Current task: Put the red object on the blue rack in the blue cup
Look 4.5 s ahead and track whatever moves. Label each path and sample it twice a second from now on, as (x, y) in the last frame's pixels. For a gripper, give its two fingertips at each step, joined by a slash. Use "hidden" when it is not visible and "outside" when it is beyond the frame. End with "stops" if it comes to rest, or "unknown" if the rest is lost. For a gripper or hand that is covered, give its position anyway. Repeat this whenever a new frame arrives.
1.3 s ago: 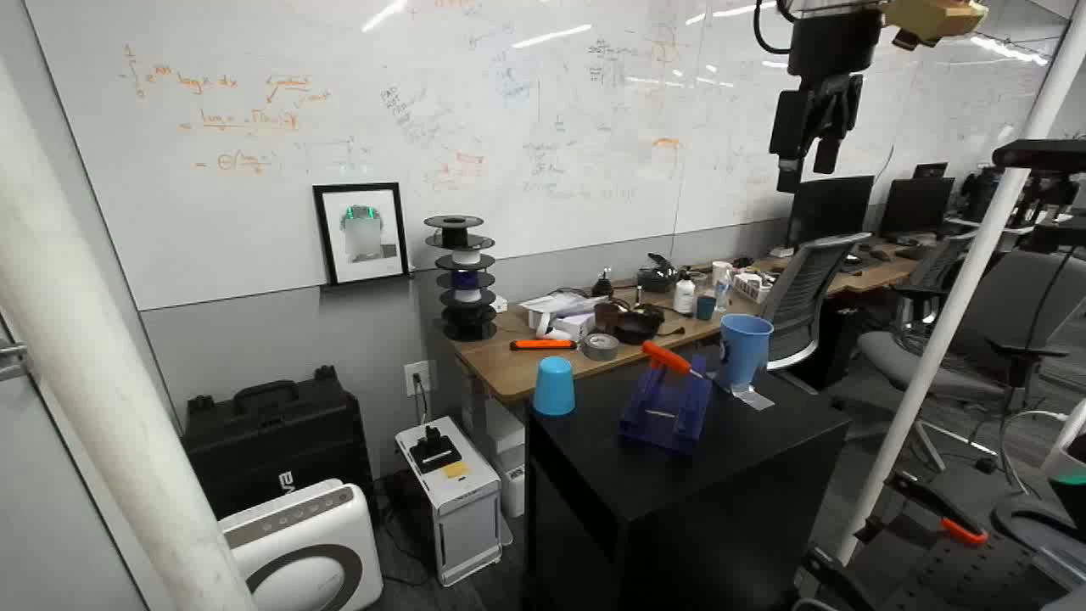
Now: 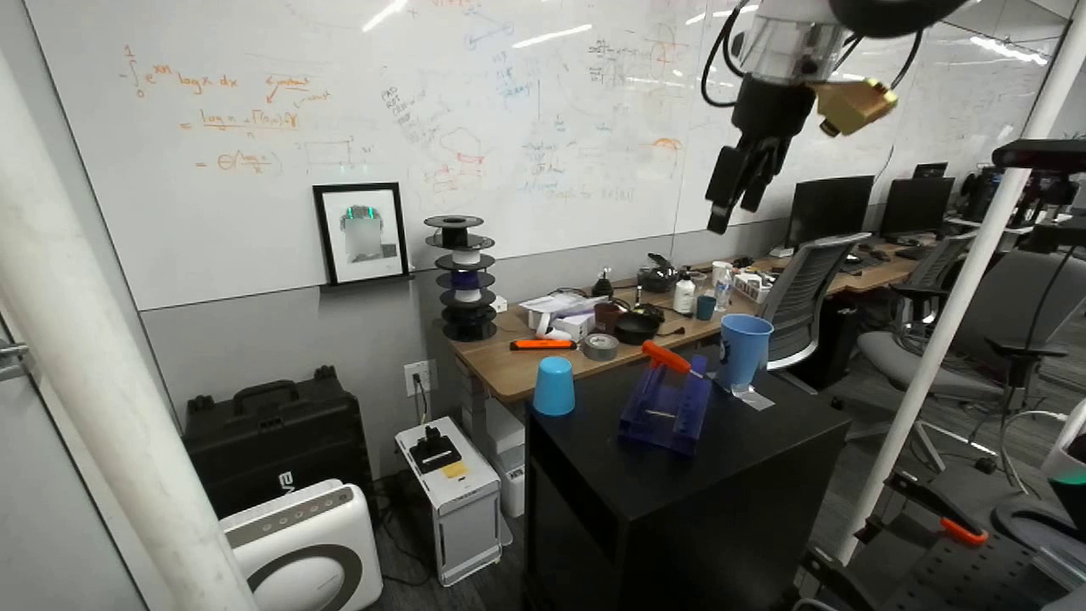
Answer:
red T-handle hex key: (663, 365) (663, 365) (663, 366) (662, 360) (657, 360) (661, 307) (717, 259) (771, 246) (757, 299) (747, 334)
gripper: (746, 209)/(717, 231) (706, 310)/(679, 336) (680, 357)/(655, 379) (647, 344)/(638, 351) (637, 342)/(629, 346) (643, 295)/(634, 297) (706, 209)/(695, 210) (766, 228)/(755, 230) (749, 283)/(737, 286) (734, 252)/(696, 255)

